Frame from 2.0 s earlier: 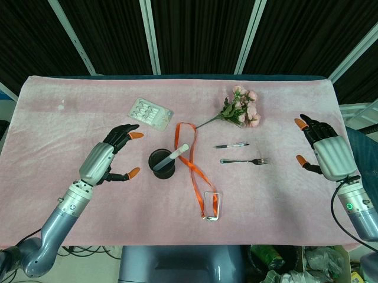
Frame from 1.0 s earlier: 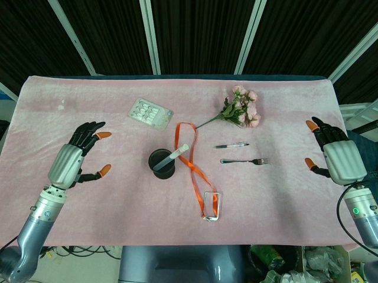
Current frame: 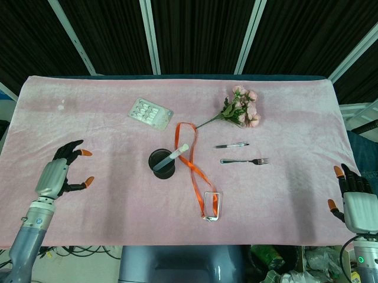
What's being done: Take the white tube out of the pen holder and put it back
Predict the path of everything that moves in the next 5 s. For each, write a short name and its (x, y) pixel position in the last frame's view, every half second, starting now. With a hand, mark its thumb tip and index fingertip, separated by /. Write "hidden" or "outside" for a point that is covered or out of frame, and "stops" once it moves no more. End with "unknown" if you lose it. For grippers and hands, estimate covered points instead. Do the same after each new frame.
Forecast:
white tube: (171, 157) (171, 157) (171, 157) (171, 157) (173, 157) (175, 158) (173, 157) (169, 158) (161, 154) (158, 150) (148, 149)
left robot hand: (93, 177)/(92, 154) (135, 162)/(134, 143) (158, 165)/(157, 149) (167, 167)/(165, 152) (171, 165)/(171, 154) (172, 165)/(171, 156) (170, 163)/(170, 156) (167, 163)/(167, 156) (161, 159)/(161, 150) (157, 152)/(157, 143) (142, 149)/(144, 140)

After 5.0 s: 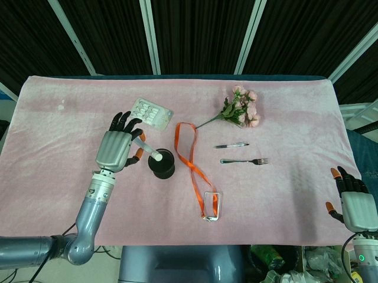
white tube: (148, 149) (159, 159) (160, 170) (147, 157) (148, 156) (151, 154) (142, 154) (111, 154) (107, 153) (132, 150) (141, 147)
left robot hand: (142, 149)/(144, 140) (161, 166)/(164, 157) (164, 177)/(167, 170) (144, 153)/(149, 145) (145, 154)/(149, 145) (153, 158)/(157, 148) (148, 159)/(151, 149) (110, 157)/(115, 145) (111, 156)/(113, 146) (139, 155)/(140, 146) (148, 153)/(149, 144)

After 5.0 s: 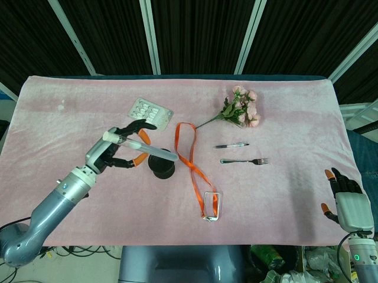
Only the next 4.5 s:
white tube: (141, 147) (86, 147) (148, 152) (139, 142) (142, 142) (160, 154) (164, 162) (165, 165) (169, 163) (171, 163)
left robot hand: (148, 153)/(149, 144) (93, 150)/(93, 141) (154, 156)/(155, 147) (143, 145)/(144, 136) (146, 146)/(147, 139) (162, 159)/(164, 150) (163, 165)/(165, 158) (164, 167)/(166, 160) (163, 167)/(168, 154) (153, 161)/(160, 144)

